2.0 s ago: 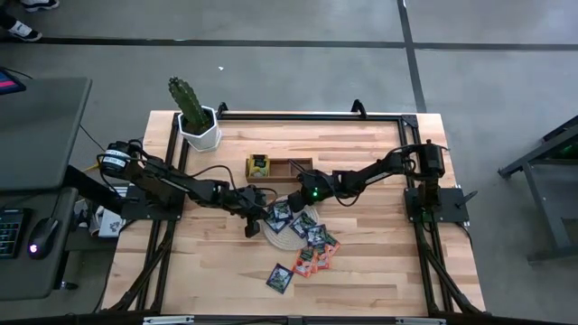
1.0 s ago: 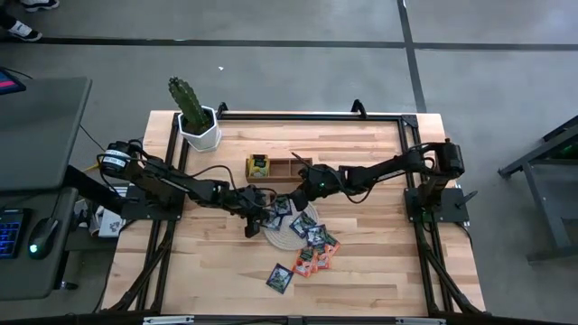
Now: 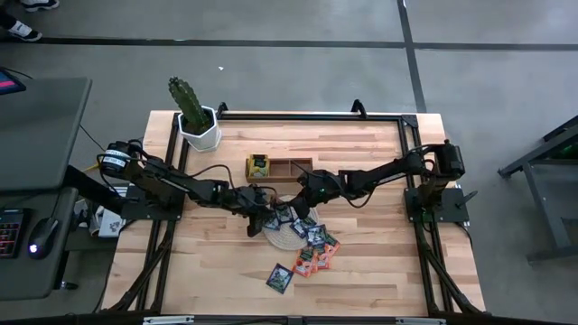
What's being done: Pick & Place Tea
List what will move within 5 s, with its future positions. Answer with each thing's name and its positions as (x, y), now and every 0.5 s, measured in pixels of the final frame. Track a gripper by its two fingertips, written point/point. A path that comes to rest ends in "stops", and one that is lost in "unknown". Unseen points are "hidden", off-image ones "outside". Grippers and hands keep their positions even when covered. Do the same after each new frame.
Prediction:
dark blue tea bag: (284, 214) (284, 215) (284, 215) (283, 215) (283, 214) (280, 209) (275, 189) (275, 167) stops
robot's left gripper: (273, 214)/(273, 217) (272, 209)/(274, 220) (277, 209)/(277, 219) (277, 212)/(277, 214) (277, 213)/(277, 213) (277, 213)/(277, 213) (267, 187)/(267, 187) (272, 160)/(272, 160) (274, 160)/(274, 160) (274, 159)/(274, 159) (274, 164)/(274, 164)
robot's right gripper: (288, 205)/(288, 205) (287, 206)/(287, 206) (286, 206)/(286, 206) (286, 206)/(286, 206) (285, 207)/(286, 205) (285, 212)/(288, 206) (290, 211)/(293, 205) (290, 215)/(293, 208) (309, 215)/(313, 207) (321, 202)/(326, 194) (321, 201)/(326, 192)

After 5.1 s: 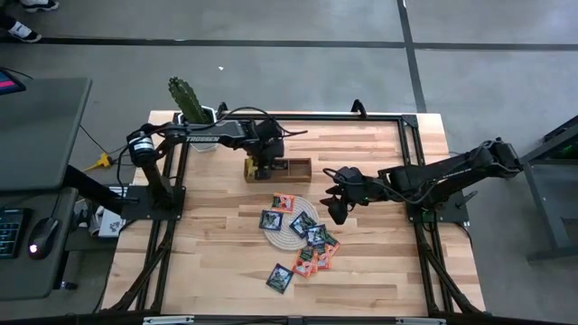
dark blue tea bag: (271, 220) (271, 220) (271, 220) (271, 220) (271, 220) (271, 220) (271, 220) (271, 220) (272, 221) (273, 219) (275, 209)
robot's left gripper: (275, 163)/(275, 163) (276, 165)/(275, 173) (274, 168)/(271, 178) (266, 203)/(264, 211) (254, 212)/(253, 218) (252, 215)/(252, 220) (255, 214)/(255, 220) (258, 219)/(259, 224) (262, 222)/(264, 226) (266, 222)/(266, 222) (267, 220)/(267, 220)
robot's right gripper: (321, 201)/(326, 192) (321, 201)/(326, 192) (321, 201)/(326, 192) (313, 210)/(317, 202) (293, 220)/(296, 212) (281, 218)/(281, 218) (277, 225)/(277, 225) (280, 227)/(280, 227) (281, 227)/(281, 227) (281, 226)/(281, 226) (279, 220)/(279, 220)

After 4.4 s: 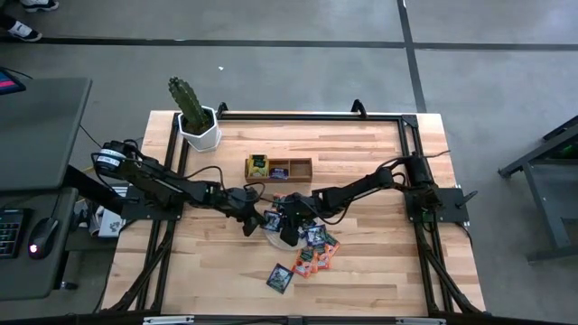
dark blue tea bag: (273, 221) (275, 211) (276, 201) (278, 190) hidden hidden hidden hidden hidden hidden (277, 164)
robot's left gripper: (266, 222)/(266, 222) (267, 220)/(267, 220) (272, 216)/(272, 216) (270, 188)/(270, 188) (268, 174)/(268, 174) (269, 185)/(269, 185) (272, 175)/(272, 175) (278, 159)/(278, 159) (275, 161)/(275, 161) (275, 163)/(275, 163) (271, 159)/(271, 159)
robot's right gripper: (281, 226)/(281, 226) (280, 223)/(280, 223) (282, 209)/(282, 209) (300, 185)/(300, 185) (306, 184)/(306, 184) (306, 184)/(306, 184) (306, 184)/(306, 184) (306, 183)/(306, 183) (307, 183)/(307, 183) (308, 183)/(308, 183) (321, 178)/(321, 178)

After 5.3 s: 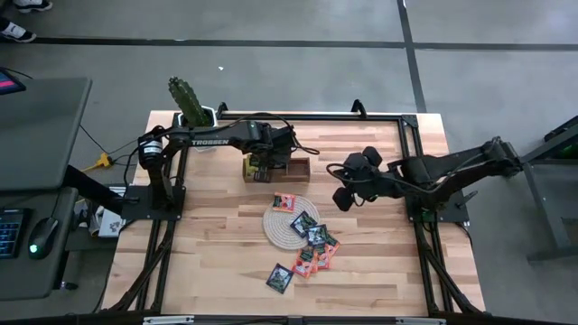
robot's left gripper: (272, 160)/(272, 160) (272, 164)/(272, 164) (274, 159)/(273, 165) (278, 135)/(276, 147) (257, 148)/(257, 160) (247, 201)/(247, 213) (252, 227)/(253, 239) (247, 254)/(250, 265) (253, 270)/(256, 281) (253, 275)/(255, 286) (252, 279)/(256, 287)
robot's right gripper: (334, 173)/(334, 173) (334, 172)/(334, 172) (334, 174)/(334, 174) (335, 176)/(335, 176) (338, 202)/(338, 202) (328, 216)/(328, 216) (312, 236)/(312, 236) (294, 256)/(294, 256) (291, 273)/(291, 273) (289, 277)/(289, 277) (283, 272)/(283, 272)

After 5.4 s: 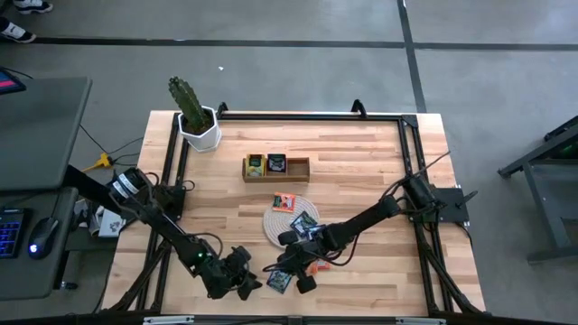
dark blue tea bag: (280, 278) (280, 278) (277, 277) (275, 274) (273, 271) (272, 270) (271, 269) (270, 268) (267, 247) (267, 232) (269, 224)
robot's left gripper: (256, 279)/(262, 286) (257, 278)/(262, 286) (258, 277)/(263, 284) (265, 273)/(271, 280) (262, 274)/(267, 281) (264, 270)/(267, 273) (264, 269)/(264, 269) (264, 269)/(264, 269) (262, 239)/(262, 239) (260, 227)/(260, 227) (261, 221)/(261, 221)
robot's right gripper: (281, 272)/(281, 272) (288, 281)/(288, 281) (287, 277)/(287, 277) (284, 274)/(284, 274) (281, 271)/(281, 271) (279, 269)/(279, 269) (278, 269)/(278, 269) (293, 258)/(293, 258) (315, 235)/(315, 235) (287, 226)/(287, 226) (277, 225)/(278, 216)

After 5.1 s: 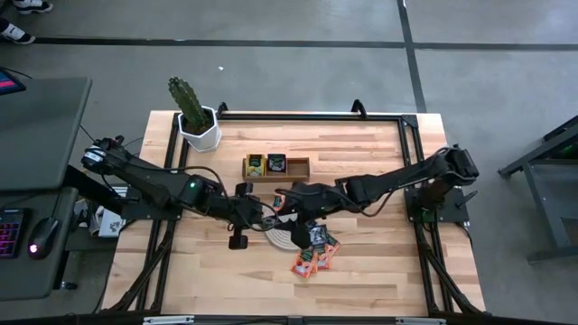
dark blue tea bag: (270, 222) (270, 221) (270, 221) (270, 221) (268, 218) (262, 197) (268, 176) (272, 182) stops
robot's left gripper: (262, 221)/(262, 221) (263, 220)/(263, 220) (263, 220)/(263, 220) (263, 220)/(263, 220) (257, 201)/(257, 208) (237, 173)/(240, 183) (239, 168)/(242, 180) (249, 163)/(250, 176) (260, 170)/(259, 184) (260, 183)/(256, 198) (261, 175)/(259, 190)
robot's right gripper: (275, 227)/(276, 215) (271, 226)/(272, 217) (271, 219)/(271, 219) (272, 216)/(272, 216) (272, 215)/(272, 215) (273, 194)/(273, 194) (286, 176)/(286, 176) (292, 181)/(292, 181) stops

